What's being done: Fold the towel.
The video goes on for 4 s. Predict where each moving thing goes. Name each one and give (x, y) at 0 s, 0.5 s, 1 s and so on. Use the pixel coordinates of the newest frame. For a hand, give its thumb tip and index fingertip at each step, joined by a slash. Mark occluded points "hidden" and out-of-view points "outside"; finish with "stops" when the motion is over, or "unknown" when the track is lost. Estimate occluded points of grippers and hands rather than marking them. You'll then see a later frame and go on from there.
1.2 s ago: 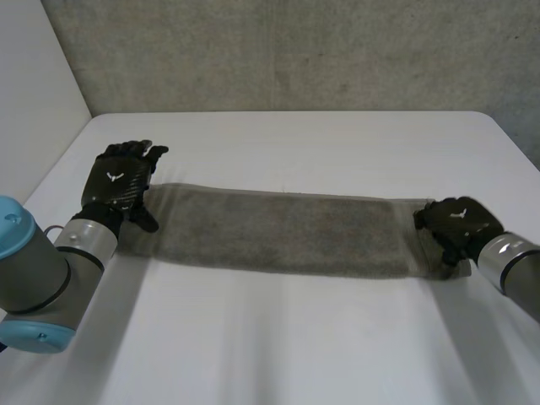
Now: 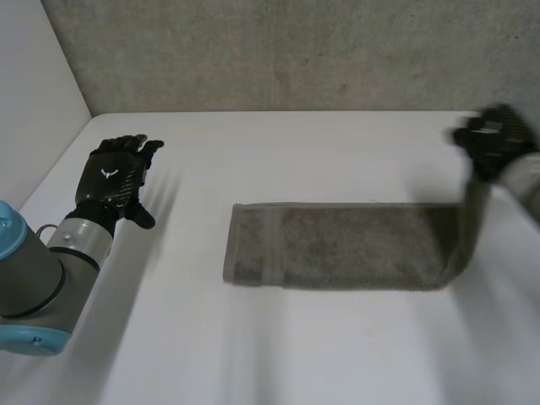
gray towel: (354, 243) (332, 244) (314, 244) (314, 243) (310, 242) (301, 240) (270, 242) (274, 246) (272, 253)
left hand: (152, 224)/(162, 143) (206, 225)/(226, 144) (257, 230)/(286, 149) (291, 252)/(326, 175) (276, 256)/(303, 183) (235, 253)/(246, 181) (183, 213)/(183, 122) (233, 231)/(241, 148) (237, 282)/(250, 205)
right hand: (477, 173)/(454, 137) (427, 221)/(394, 173) (388, 265)/(350, 208) (397, 294)/(370, 235) (392, 276)/(365, 227) (380, 240)/(348, 202) (215, 253)/(199, 240) (324, 242)/(300, 170) (310, 269)/(284, 202)

